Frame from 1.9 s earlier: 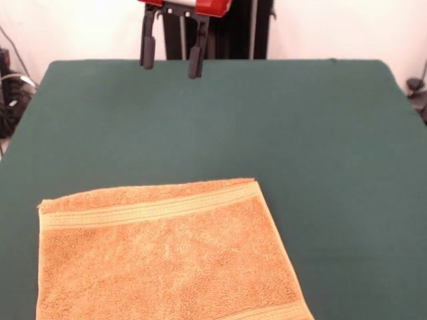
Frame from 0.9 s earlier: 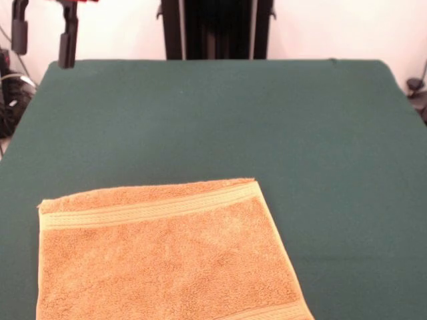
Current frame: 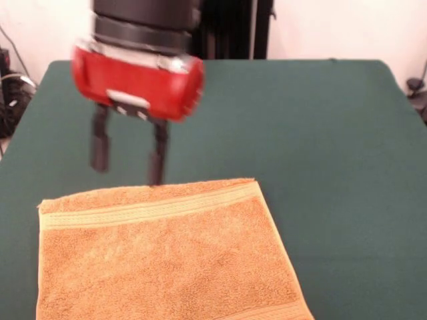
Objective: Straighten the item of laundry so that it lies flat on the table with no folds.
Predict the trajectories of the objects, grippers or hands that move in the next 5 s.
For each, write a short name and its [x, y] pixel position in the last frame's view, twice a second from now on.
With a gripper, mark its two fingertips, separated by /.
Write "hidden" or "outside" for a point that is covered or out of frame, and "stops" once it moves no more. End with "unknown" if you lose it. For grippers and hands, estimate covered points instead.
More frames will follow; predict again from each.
gripper: [154, 187]/[115, 176] [194, 229]/[158, 217] [112, 241]/[84, 229] [51, 240]/[27, 229] [140, 260]/[106, 251] [224, 275]/[187, 268] [193, 289]/[162, 280] [187, 276]/[159, 267] [183, 245]/[151, 237] [174, 218]/[139, 210] [178, 251]/[145, 243]

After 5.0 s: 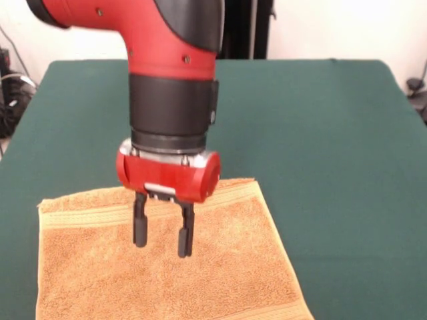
orange towel: [163, 257] [163, 257] [163, 257] [164, 266] [167, 278] [167, 282] stops
gripper: [179, 254]/[147, 246] [191, 269]/[162, 261] [199, 271]/[171, 264] [202, 290]/[172, 281] outside/[174, 313] outside/[175, 316] [183, 282]/[151, 270] [141, 242]/[108, 229] [144, 247]/[108, 234] [145, 249]/[109, 236] [147, 261]/[113, 249]

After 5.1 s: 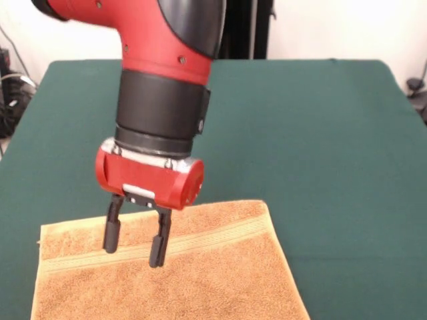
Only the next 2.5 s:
gripper: [150, 264]/[116, 253] [165, 271]/[135, 261] [171, 261]/[142, 251] [126, 198]/[99, 192] [77, 143]/[50, 139] [226, 136]/[186, 131]

